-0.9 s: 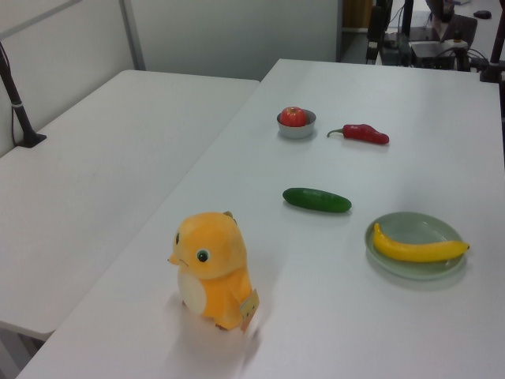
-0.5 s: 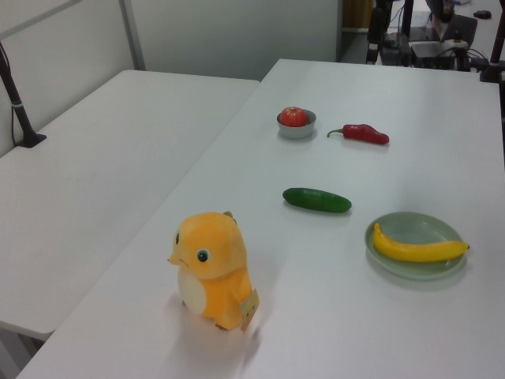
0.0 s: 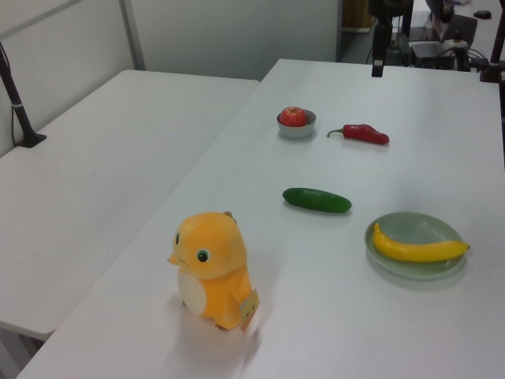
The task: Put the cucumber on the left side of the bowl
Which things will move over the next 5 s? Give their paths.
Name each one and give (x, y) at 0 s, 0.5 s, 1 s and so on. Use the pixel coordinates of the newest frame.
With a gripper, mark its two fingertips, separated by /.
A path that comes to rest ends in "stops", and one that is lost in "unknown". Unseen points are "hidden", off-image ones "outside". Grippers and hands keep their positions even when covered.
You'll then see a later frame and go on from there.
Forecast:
green cucumber: (317, 200) (317, 200) (317, 200) (317, 200) (317, 200) (317, 200) (314, 196) (307, 166) (309, 138) (301, 128) (293, 133)
gripper: (380, 65)/(376, 75) (363, 96)/(362, 109) (337, 137)/(335, 152) (319, 166)/(312, 184) (314, 183)/(306, 203) (313, 194)/(308, 209) (311, 194)/(307, 204) (304, 164)/(299, 173) (306, 132)/(302, 141) (299, 125)/(295, 134) (289, 130)/(286, 139)

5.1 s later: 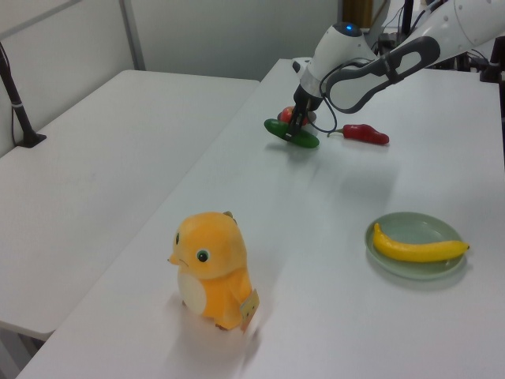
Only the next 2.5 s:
gripper: (289, 129)/(287, 138) (294, 121)/(288, 139) (288, 105)/(282, 123) (307, 64)/(299, 80) (354, 39)/(345, 52) (386, 52)/(378, 64)

